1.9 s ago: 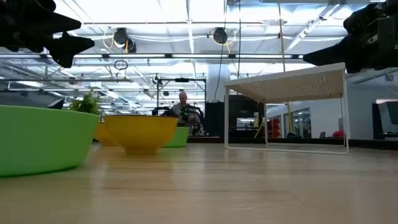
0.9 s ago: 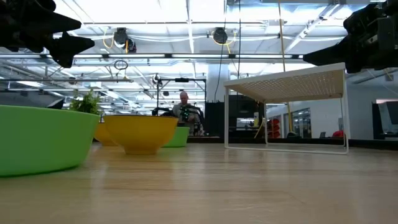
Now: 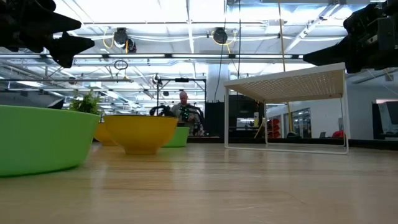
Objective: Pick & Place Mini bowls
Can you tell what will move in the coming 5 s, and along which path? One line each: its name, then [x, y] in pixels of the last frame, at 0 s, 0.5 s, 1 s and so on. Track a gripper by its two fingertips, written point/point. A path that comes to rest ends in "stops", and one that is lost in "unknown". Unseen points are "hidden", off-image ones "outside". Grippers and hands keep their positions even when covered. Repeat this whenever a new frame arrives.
robot's left gripper: [96, 42]/[82, 26] [96, 42]/[82, 26] [96, 42]/[82, 26] [96, 42]/[82, 26] [96, 42]/[82, 26] [96, 42]/[82, 26] [95, 11]/outside [96, 12]/outside [99, 31]/[97, 15] [99, 46]/[100, 32] [91, 60]/[98, 47]
robot's right gripper: [306, 67]/[306, 67] [306, 67]/[306, 67] [306, 67]/[306, 67] [306, 67]/[306, 67] [306, 67]/[306, 67] [306, 67]/[306, 67] [307, 59]/[307, 59] [306, 46]/[306, 46] outside outside outside

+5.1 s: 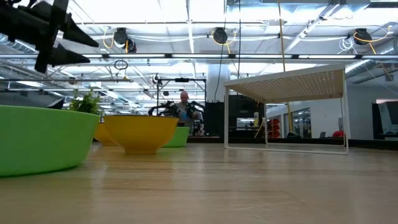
yellow bowl with floral interior: [114, 133] [114, 133] [114, 133] [114, 133] [115, 133] [123, 110] [146, 63] [174, 33] [187, 37] [185, 37] [192, 33]
robot's left gripper: [91, 59]/[99, 45] [92, 75]/[105, 71] [83, 115]/[98, 117] [83, 126]/[98, 129] [93, 134]/[98, 135] [113, 107]/[113, 107] [147, 49]/[147, 49] [167, 19]/[167, 20] [182, 14]/[183, 15] [177, 18]/[178, 18] [185, 14]/[185, 15]
robot's right gripper: outside outside outside outside outside outside outside [246, 26]/[246, 27] [224, 43]/[233, 44] [220, 36]/[227, 42] [213, 29]/[222, 36]

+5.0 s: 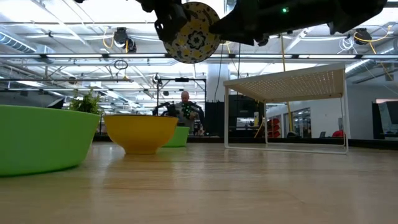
yellow bowl with floral interior: [192, 33] [201, 27] [209, 27] [231, 21] [259, 31] [289, 67] [294, 73] [295, 80] [297, 78] stops
robot's left gripper: [185, 14]/[185, 15] [193, 6]/[194, 6] outside/[205, 3] outside outside/[197, 1] outside/[196, 3] outside/[195, 4] outside/[195, 4] outside/[195, 4] outside/[195, 4] outside/[196, 9]
robot's right gripper: [213, 29]/[222, 36] [217, 31]/[220, 33] [219, 30]/[219, 30] [234, 21]/[234, 21] [264, 35]/[264, 35] [296, 66]/[296, 66] [301, 70]/[302, 70] [302, 76]/[303, 77] [305, 78]/[309, 79] [299, 70]/[305, 71] [270, 31]/[274, 36]

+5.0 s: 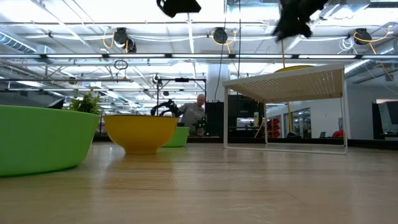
robot's left gripper: outside/[196, 9] [184, 3]/outside [147, 64]/[140, 54] [133, 79]/[135, 71] [120, 122]/[126, 122] [119, 128]/[123, 128] [123, 124]/[130, 124] [125, 124]/[133, 123] [126, 123]/[134, 122] [139, 119]/[149, 114] [126, 125]/[140, 117]
robot's right gripper: [270, 31]/[274, 36] outside outside outside outside outside outside outside outside outside outside

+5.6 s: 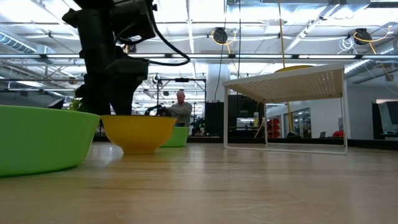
yellow bowl with blue leaf pattern: [139, 133] [134, 133] [128, 133] [122, 133] [122, 133] [122, 133] [122, 133] [122, 133] [121, 133] [127, 133] [131, 133]
robot's left gripper: [112, 128]/[129, 124] [99, 129]/[116, 128] [101, 123]/[118, 127] [107, 126]/[125, 126] [106, 125]/[124, 127] [107, 125]/[124, 127] [104, 130]/[123, 131] [105, 130]/[122, 131] [109, 131]/[117, 131] [113, 131]/[116, 131] [113, 131]/[116, 131]

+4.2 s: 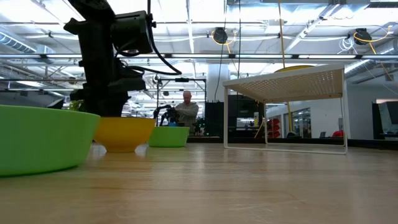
yellow bowl with blue leaf pattern: [121, 133] [131, 133] [131, 133] [131, 134] [131, 134] [133, 132] [134, 132] [139, 123] [145, 113] [150, 103] [152, 100]
robot's left gripper: [111, 131]/[115, 131] [113, 131]/[116, 131] [114, 130]/[117, 130] [115, 130]/[118, 130] [115, 130]/[118, 130] [118, 129]/[118, 129] [117, 129]/[117, 129] [123, 122]/[124, 122] [138, 104]/[138, 104] [146, 93]/[146, 94] [152, 86]/[152, 86]

